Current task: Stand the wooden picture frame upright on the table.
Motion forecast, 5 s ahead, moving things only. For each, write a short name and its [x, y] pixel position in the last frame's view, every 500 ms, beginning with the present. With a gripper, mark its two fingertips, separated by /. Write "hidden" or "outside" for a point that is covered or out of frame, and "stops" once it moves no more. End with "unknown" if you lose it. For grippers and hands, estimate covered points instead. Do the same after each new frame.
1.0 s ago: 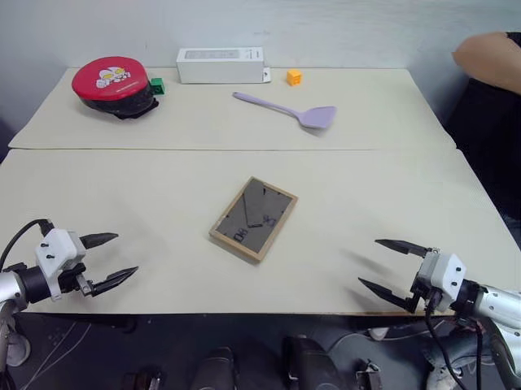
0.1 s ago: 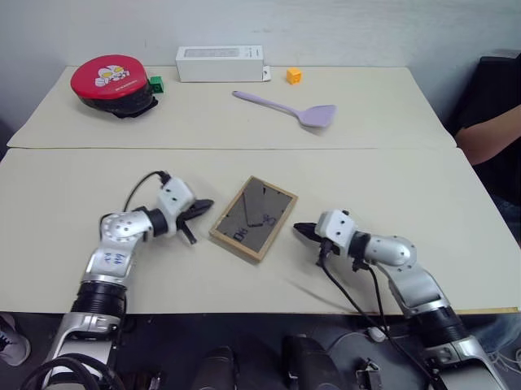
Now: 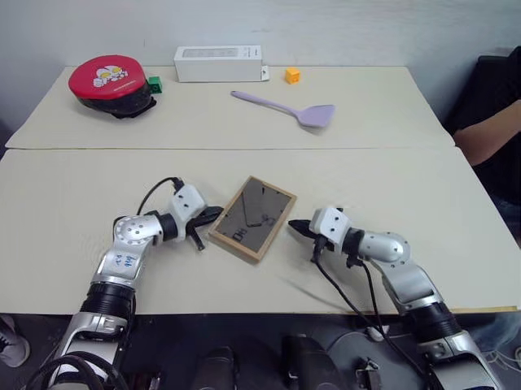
wooden picture frame: [253, 219] [260, 221] [266, 224] [270, 224] [267, 221] [258, 214] [259, 214] [263, 217] [251, 223] [265, 220] [267, 212]
left gripper: [223, 209]/[222, 212] [231, 221]/[232, 222] [239, 233]/[242, 232] [248, 242]/[252, 240] [260, 246]/[264, 244] [265, 247]/[268, 244] [263, 251]/[266, 249] [263, 256]/[265, 254] [252, 256]/[256, 253] [256, 252]/[260, 249] [232, 233]/[237, 232]
right gripper: [288, 222]/[288, 223] [293, 227]/[293, 229] [298, 232]/[298, 234] [301, 235]/[301, 238] [302, 236]/[301, 240] [306, 219]/[302, 237] [283, 214]/[278, 244] [267, 211]/[264, 254] [317, 177]/[310, 223] [278, 180]/[278, 214] [279, 185]/[280, 196]

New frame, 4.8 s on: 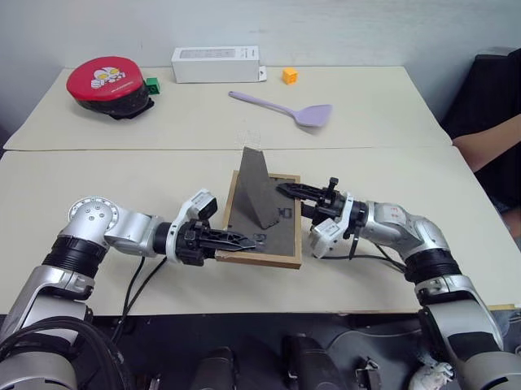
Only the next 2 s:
wooden picture frame: [262, 218] [274, 203] [309, 167] [327, 154] [328, 157]
left gripper: [253, 248]/[257, 245] [200, 211]/[208, 213] [194, 192]/[208, 214] [207, 195]/[222, 229] [208, 202]/[221, 237]
right gripper: [276, 188]/[278, 199] [282, 182]/[283, 190] [304, 179]/[302, 184] [316, 185]/[311, 190] [317, 188]/[307, 196]

